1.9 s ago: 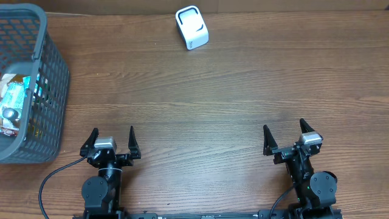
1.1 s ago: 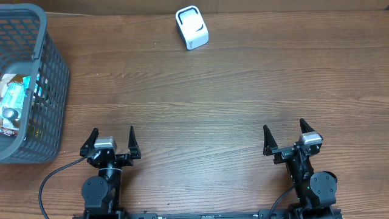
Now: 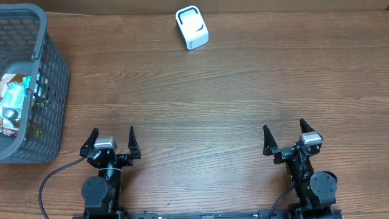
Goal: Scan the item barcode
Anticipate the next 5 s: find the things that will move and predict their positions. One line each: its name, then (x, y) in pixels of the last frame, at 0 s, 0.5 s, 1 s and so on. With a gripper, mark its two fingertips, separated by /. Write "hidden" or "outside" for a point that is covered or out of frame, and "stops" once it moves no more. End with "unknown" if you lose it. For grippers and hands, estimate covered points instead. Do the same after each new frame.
robot's left gripper: (98, 129)/(131, 127) (97, 129)/(130, 127) (94, 121)/(130, 122) (40, 113)/(100, 120) (67, 29)/(112, 36) outside/(23, 54) outside/(22, 93) (2, 123)/(32, 102) (11, 132)/(33, 115) (13, 130)/(32, 115) (20, 125)/(31, 116)

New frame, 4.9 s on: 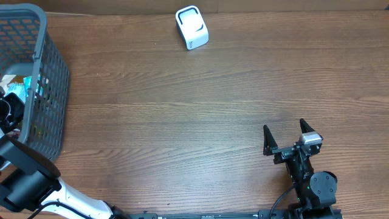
small yellow bottle with silver cap: (26, 123) hidden hidden (155, 59) (178, 105) (174, 110) (173, 111) (173, 113) stops
robot's left gripper: (20, 125)/(31, 116) outside (16, 35)/(30, 28) (145, 50)/(162, 47) (202, 79)/(223, 77) (147, 81)/(167, 78) (154, 90)/(171, 89) (190, 104)/(206, 105) (150, 85)/(170, 77) (144, 108)/(158, 91) (149, 121)/(158, 104)

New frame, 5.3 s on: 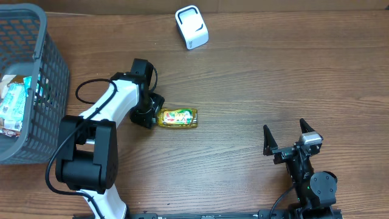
small yellow bottle with silver cap: (174, 118) (176, 114) (175, 115) (179, 109) (195, 100) (211, 104) (223, 112) (234, 120) hidden hidden hidden
robot's left gripper: (151, 125)/(158, 110) (154, 109)/(164, 97) (156, 108)/(161, 102) (158, 90)/(164, 86) (183, 81)/(190, 79) (204, 80)/(211, 79) (220, 88)/(227, 88) (231, 97)/(238, 99) (233, 106)/(240, 109) (242, 86)/(250, 88) (240, 85)/(248, 87)

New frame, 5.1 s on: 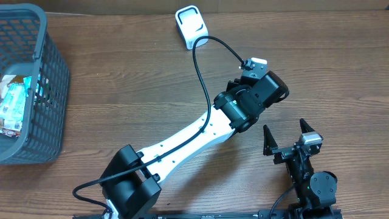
robot's left gripper: (240, 84)/(248, 86) (238, 87)/(247, 89) (225, 78)/(256, 86) (196, 58)/(216, 84) (210, 68)/(211, 97) (228, 75)/(227, 102) (237, 83)/(234, 109) (238, 85)/(237, 109) (239, 85)/(238, 111) (238, 91)/(239, 108) (239, 95)/(240, 104)

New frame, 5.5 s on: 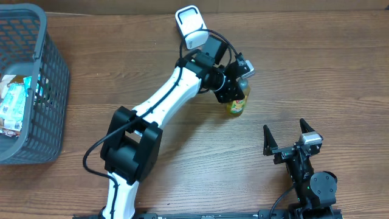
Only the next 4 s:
small yellow bottle with silver cap: (239, 99) hidden hidden hidden (236, 91) stops
robot's left gripper: (238, 88)/(243, 96) (226, 78)/(235, 81) (230, 83)/(239, 83) (223, 87)/(247, 88) (213, 55)/(249, 59) (91, 45)/(131, 32) stops

